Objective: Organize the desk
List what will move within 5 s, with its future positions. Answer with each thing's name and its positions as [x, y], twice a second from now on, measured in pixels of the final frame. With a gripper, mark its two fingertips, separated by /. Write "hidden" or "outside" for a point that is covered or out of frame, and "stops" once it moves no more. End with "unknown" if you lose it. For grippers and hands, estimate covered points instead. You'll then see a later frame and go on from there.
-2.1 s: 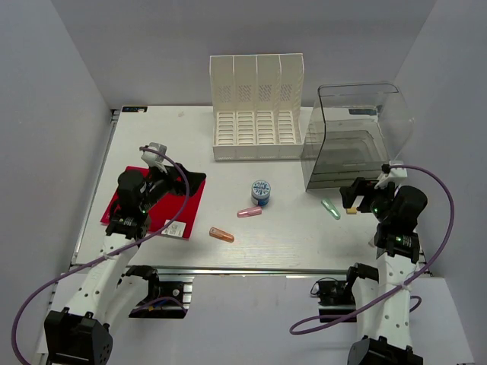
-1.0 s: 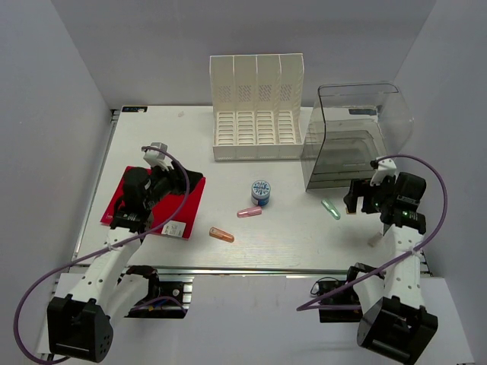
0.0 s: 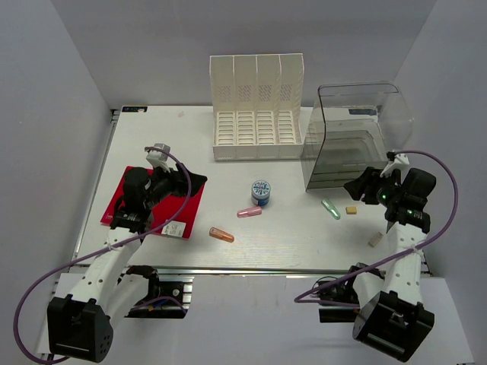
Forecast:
clear lidded drawer organizer: [354, 136] [354, 136] [354, 136] [354, 136] [354, 136] [354, 135] [353, 133] [352, 130] stops
robot's left gripper: [190, 174]/[206, 177] [190, 174]/[206, 177] [191, 173]/[206, 177] [191, 173]/[207, 177] [191, 172]/[207, 177] [191, 173]/[207, 177] [191, 173]/[207, 177] [192, 173]/[207, 177] [208, 180]/[218, 184] [228, 190]/[245, 194] [245, 193]/[264, 201]
robot's right gripper: [345, 184]/[358, 185] [351, 178]/[358, 182] [353, 172]/[357, 176] [355, 167]/[358, 172] [357, 163]/[359, 167] [358, 160]/[359, 164] [359, 160]/[359, 161] [362, 156]/[363, 157] [363, 153]/[363, 155] stops

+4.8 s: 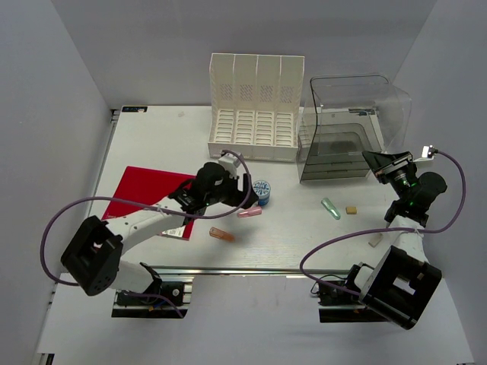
blue round jar: [261, 193] [261, 193] hidden hidden hidden [306, 188] [317, 180] [327, 172] [332, 161] [334, 153] [334, 147]
robot's left gripper: [239, 191]/[257, 197] [247, 189]/[267, 198] [253, 185]/[272, 194] [255, 188]/[271, 196] [286, 180]/[300, 195] [305, 176]/[318, 192] [316, 168]/[328, 185] [325, 162]/[335, 179] [329, 154]/[340, 169] [331, 142]/[343, 156] [331, 143]/[342, 156]
robot's right gripper: [364, 151]/[365, 152] [365, 150]/[365, 151] [366, 148]/[366, 149] [367, 146]/[367, 147] [368, 144]/[368, 146] [368, 144]/[369, 145] [368, 143]/[369, 144] [367, 143]/[367, 144] [366, 144]/[366, 144] [367, 141]/[367, 141] [369, 137]/[369, 137]

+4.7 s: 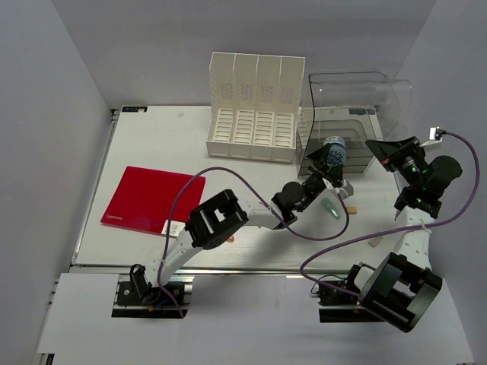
blue round jar: [335, 151] [333, 145] [332, 138] [330, 133] [329, 135] [327, 138] [316, 127] stops
robot's left gripper: [330, 144]/[342, 158] [332, 135]/[344, 148] [326, 133]/[340, 144] [324, 128]/[339, 138] [323, 128]/[338, 138] [322, 128]/[339, 140] [323, 131]/[340, 144] [325, 169]/[339, 186] [291, 168]/[304, 178] [257, 158]/[281, 171] [252, 178]/[260, 182]
robot's right gripper: [368, 140]/[368, 140] [369, 137]/[369, 137] [369, 137]/[369, 137] [369, 137]/[369, 137] [369, 137]/[369, 137] [369, 137]/[369, 137] [369, 137]/[369, 137] [368, 138]/[368, 138] [364, 147]/[364, 148] [357, 157]/[362, 159] [346, 173]/[348, 174]

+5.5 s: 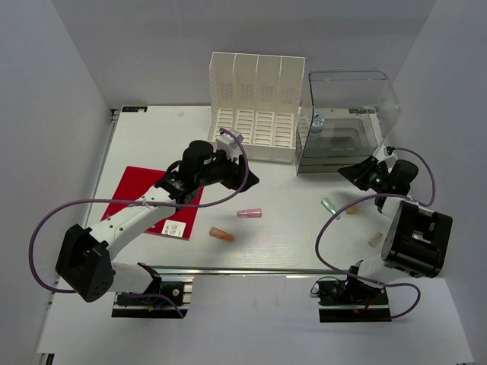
robot's left gripper: [245, 171]/[258, 179] [244, 174]/[257, 182] [244, 173]/[257, 181] [244, 174]/[257, 182] [244, 174]/[257, 182] [244, 174]/[257, 182] [245, 174]/[258, 182] [245, 175]/[258, 183] [245, 175]/[258, 184] [246, 175]/[259, 184] [252, 180]/[252, 180]
robot's right gripper: [340, 169]/[342, 171] [338, 162]/[340, 165] [339, 156]/[341, 159] [340, 156]/[340, 156] [340, 155]/[342, 158] [340, 155]/[341, 158] [342, 151]/[342, 155] [342, 154]/[342, 154] [345, 162]/[345, 162] [344, 165]/[346, 173] [346, 170]/[346, 170]

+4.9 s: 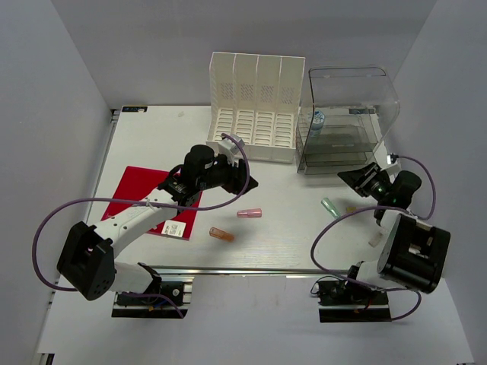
green highlighter: [330, 208] [330, 208] [330, 208] [332, 210] hidden hidden hidden [326, 164] stops
robot's left gripper: [247, 176]/[257, 183] [245, 177]/[257, 184] [243, 176]/[256, 185] [243, 177]/[256, 185] [243, 177]/[256, 185] [244, 177]/[257, 186] [244, 177]/[257, 186] [253, 184]/[253, 184] [246, 201]/[259, 211] [241, 203]/[253, 219] [251, 208]/[255, 212]
robot's right gripper: [340, 173]/[343, 176] [332, 187]/[348, 180] [328, 206]/[339, 198] [325, 207]/[330, 203] [327, 171]/[330, 165] [329, 157]/[331, 150] [325, 157]/[329, 148] [327, 152]/[327, 152] [304, 182]/[314, 168] [304, 193]/[312, 180] [315, 183]/[320, 177]

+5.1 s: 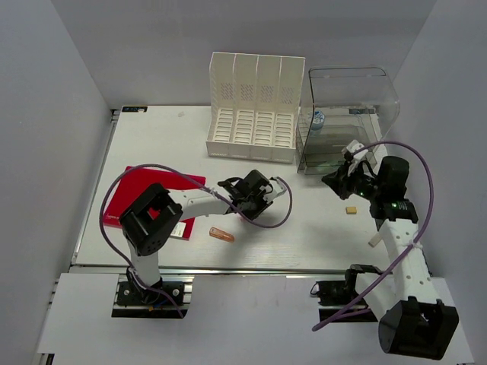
pink highlighter: [250, 214] hidden [321, 152] [321, 151] [321, 151] [320, 158] stops
robot's left gripper: [253, 211]/[256, 216] [296, 169]/[298, 175] [319, 154]/[321, 160] [322, 147]/[326, 152] [321, 146]/[326, 153] [321, 146]/[326, 152] [278, 156]/[290, 163] [214, 218]/[230, 210] [208, 238]/[220, 229] [216, 238]/[222, 233] [218, 229]/[225, 226]
robot's right gripper: [322, 178]/[323, 177] [355, 162]/[355, 162] [359, 162]/[359, 162] [360, 162]/[360, 162] [362, 162]/[362, 162] [363, 163]/[363, 163] [329, 182]/[348, 168] [335, 181]/[335, 181] [338, 178]/[338, 178] stops

